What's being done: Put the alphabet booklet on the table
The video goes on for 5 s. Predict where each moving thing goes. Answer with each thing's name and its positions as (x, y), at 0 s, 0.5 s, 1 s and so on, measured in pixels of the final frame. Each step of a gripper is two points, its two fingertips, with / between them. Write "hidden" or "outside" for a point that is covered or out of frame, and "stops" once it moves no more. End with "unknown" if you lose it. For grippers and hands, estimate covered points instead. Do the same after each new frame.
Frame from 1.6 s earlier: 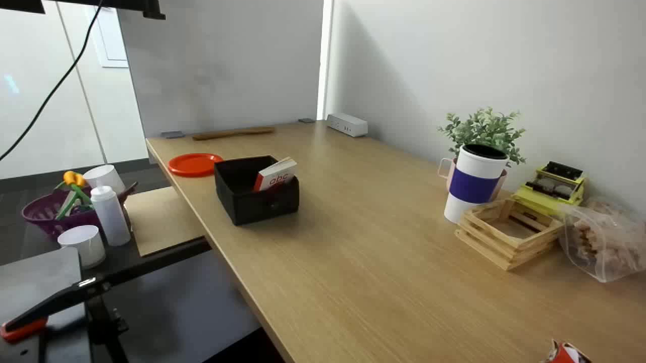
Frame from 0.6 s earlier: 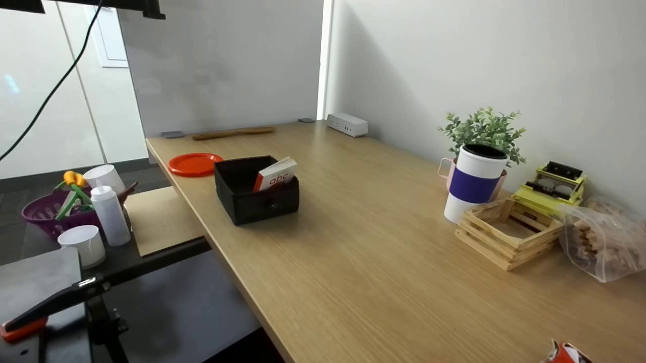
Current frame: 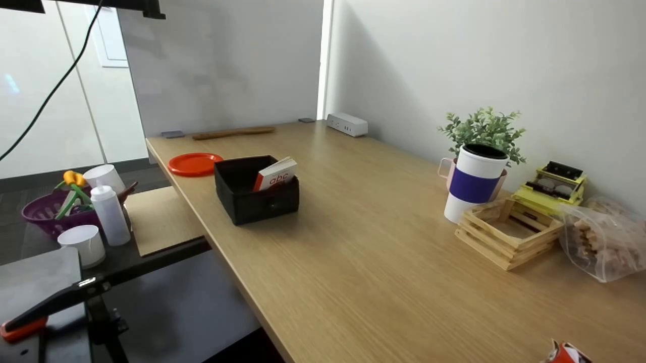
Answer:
gripper: outside outside (371, 6)/outside (370, 9)/outside (361, 70)/(284, 39) (333, 99)/(278, 69) (333, 109)/(285, 81) (328, 99)/(285, 70) (334, 97)/(299, 67) (335, 95)/(302, 63) (338, 120)/(311, 87)

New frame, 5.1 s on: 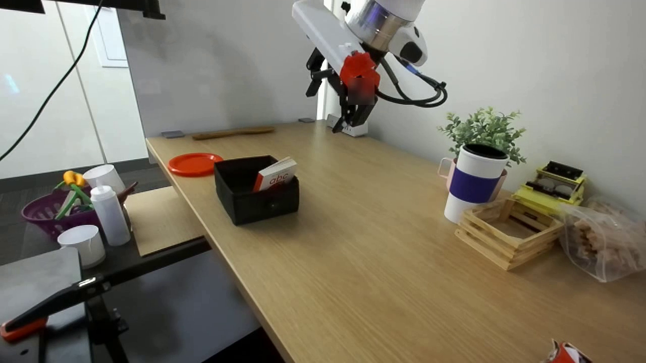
gripper: (337, 131)/(311, 98) (318, 154)/(298, 121) (316, 154)/(297, 122) (295, 164)/(282, 132) (274, 173)/(264, 142) (276, 193)/(257, 165) (284, 197)/(257, 172) (287, 200)/(266, 176) (284, 197)/(258, 173) (277, 197)/(238, 173) (277, 197)/(236, 174)

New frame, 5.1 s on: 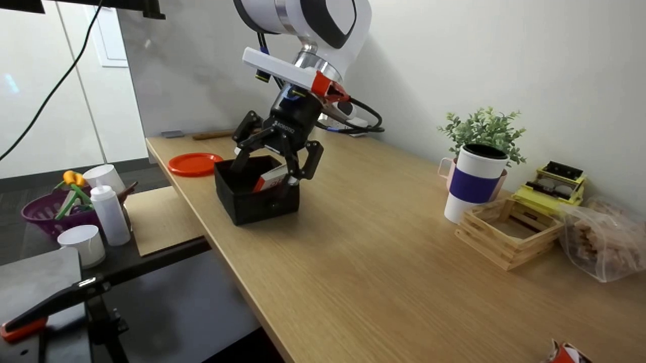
white and orange abc booklet: (265, 190) (265, 190) (265, 190) (265, 190) (264, 189) (262, 188) (262, 188) (259, 183) (257, 167) (249, 152) (237, 140)
gripper: (278, 196)/(237, 174) (289, 189)/(249, 169) (289, 185)/(251, 164) (289, 184)/(252, 162) (283, 184)/(257, 169) (273, 181)/(266, 177) (272, 180)/(266, 177) (269, 176)/(264, 173) (264, 160)/(259, 157) (252, 146)/(247, 143) (234, 133)/(230, 130)

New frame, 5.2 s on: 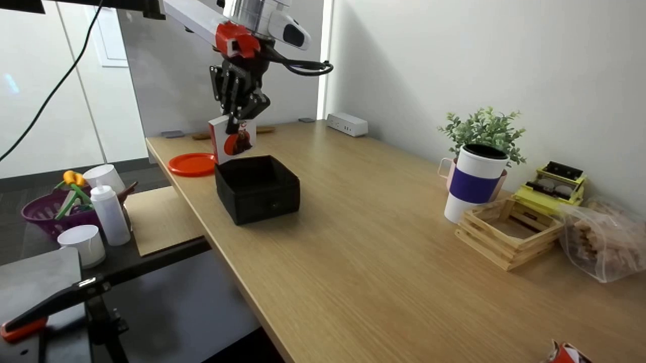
white and orange abc booklet: (233, 136) (235, 138) (252, 135) (246, 137) (242, 138) (246, 150) (254, 161) (263, 156) (268, 154) (270, 159) (278, 173)
gripper: (232, 133)/(228, 129) (234, 134)/(230, 131) (250, 129)/(247, 126) (251, 124)/(251, 122) (234, 130)/(234, 128) (237, 137)/(237, 135) (246, 152)/(243, 152) (267, 144)/(260, 144) (268, 141)/(261, 141) (269, 146)/(261, 145) (283, 161)/(274, 158)

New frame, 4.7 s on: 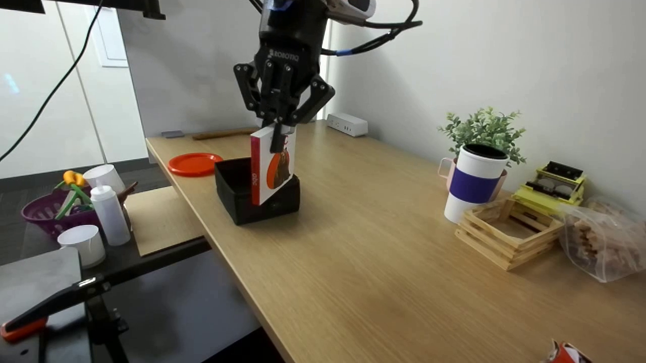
white and orange abc booklet: (274, 163) (281, 181) (302, 187) (322, 189) (339, 191) (354, 193) (356, 199) (364, 207) (372, 216) (378, 221) (378, 219)
gripper: (276, 152)/(267, 149) (290, 171)/(281, 168) (308, 186)/(301, 181) (339, 183)/(333, 178) (349, 190)/(344, 186) (353, 186)/(348, 181) (359, 195)/(354, 190) (374, 217)/(369, 212) (380, 215)/(374, 209) stops

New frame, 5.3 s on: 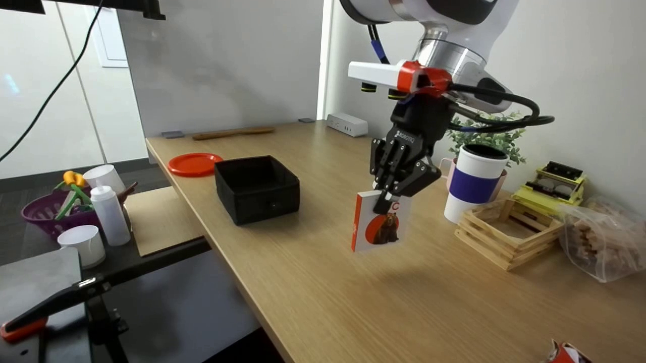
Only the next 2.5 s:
white and orange abc booklet: (378, 220) (379, 222) (387, 238) stops
gripper: (379, 214)/(375, 210) (380, 216)/(373, 209) (393, 217)/(368, 195) (399, 156)/(363, 136) (389, 126)/(351, 109) (389, 129)/(352, 112)

